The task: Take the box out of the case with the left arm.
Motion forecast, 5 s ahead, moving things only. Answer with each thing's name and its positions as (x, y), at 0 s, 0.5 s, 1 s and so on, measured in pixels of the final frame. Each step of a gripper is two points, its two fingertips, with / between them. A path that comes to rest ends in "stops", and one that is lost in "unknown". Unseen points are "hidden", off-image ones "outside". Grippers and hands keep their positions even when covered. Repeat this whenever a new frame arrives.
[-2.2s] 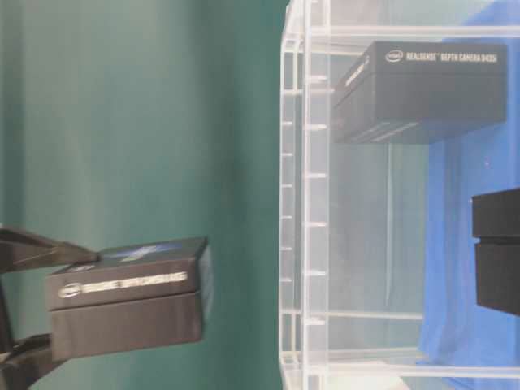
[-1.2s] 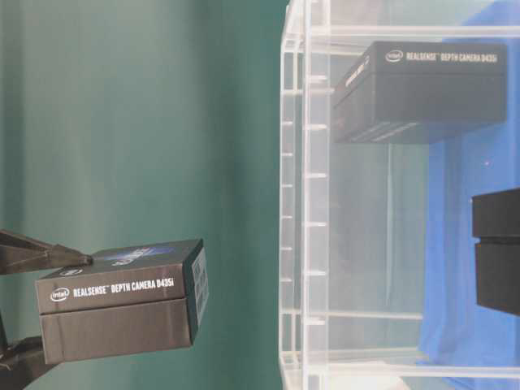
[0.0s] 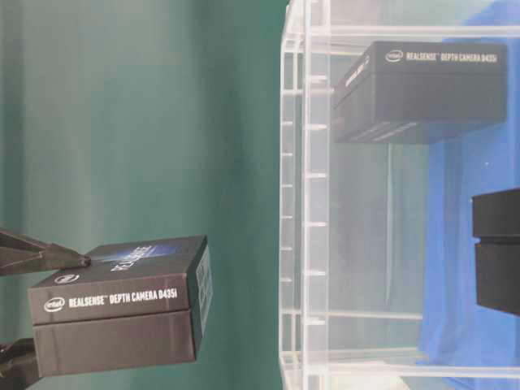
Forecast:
black RealSense camera box: (122, 305) (120, 341) (125, 384) (133, 388) (149, 388) (302, 388) hidden hidden hidden hidden hidden
robot's left gripper: (99, 333)/(84, 258) (90, 379)/(74, 290) outside outside outside outside outside outside outside outside outside/(486, 382)

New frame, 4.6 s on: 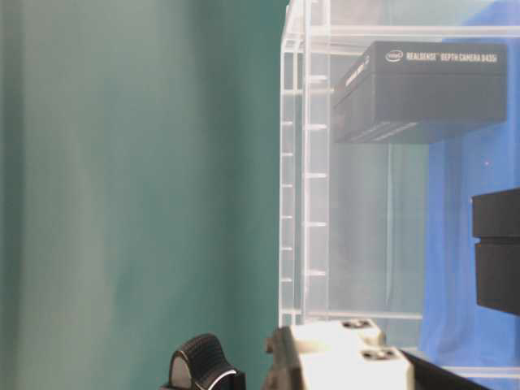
robot's left gripper: outside outside/(456, 384) outside outside outside outside outside outside outside outside/(201, 374) (211, 296)/(194, 203)

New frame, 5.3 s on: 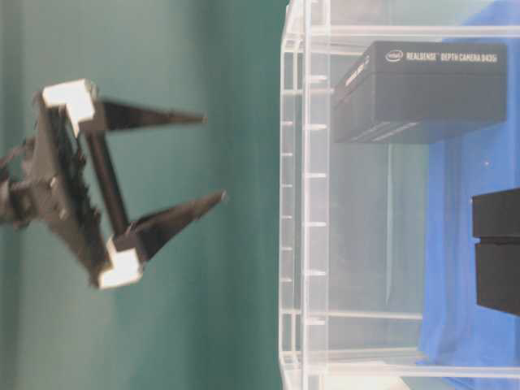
robot's left gripper: (221, 207)/(199, 113) (269, 135)/(249, 38) (273, 147)/(257, 50) (273, 146)/(256, 49) (274, 146)/(257, 49) (285, 146)/(269, 50) (321, 153)/(308, 59) (341, 154)/(328, 64) (366, 157)/(353, 67) (388, 161)/(378, 70) (389, 138)/(378, 71)

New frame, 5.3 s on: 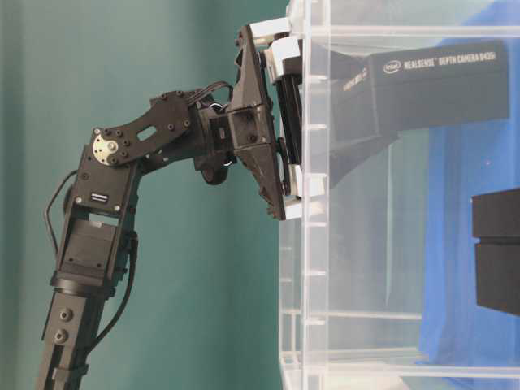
black RealSense camera box: (421, 96) (398, 100) (298, 114) (181, 124) (116, 129) (117, 130) (118, 131) (118, 126) (111, 111) (93, 85) (112, 78)
robot's left gripper: (389, 134)/(377, 67) (380, 140)/(369, 72) (275, 152)/(259, 83) (133, 166)/(110, 92) (111, 180)/(89, 107) (111, 181)/(90, 108) (111, 181)/(90, 108) (112, 181)/(90, 108) (109, 176)/(87, 94) (59, 204)/(31, 74) (35, 242)/(4, 80)

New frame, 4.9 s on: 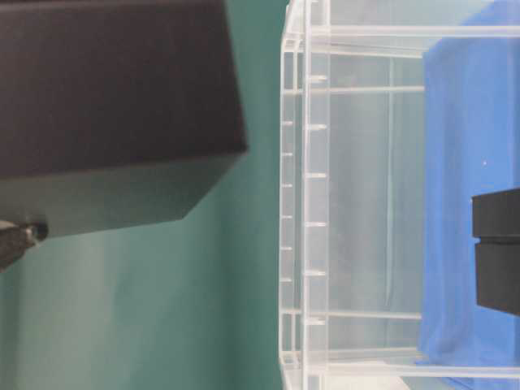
black RealSense camera box: (85, 85) (177, 62) (304, 54) (453, 56) (500, 61) (518, 67) (518, 77) (518, 85) stops
robot's left gripper: (34, 243)/(3, 80) (81, 224)/(52, 68) (305, 180)/(274, 31) (481, 145)/(444, 3) outside outside outside outside (460, 152)/outside (224, 149)/outside (193, 279)/(158, 93)

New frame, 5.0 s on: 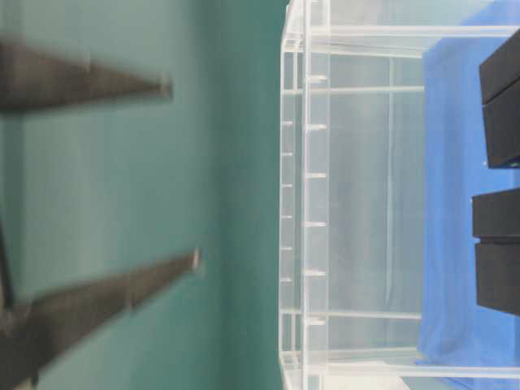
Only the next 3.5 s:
robot's left gripper: (196, 266)/(161, 83) outside outside outside outside outside stops

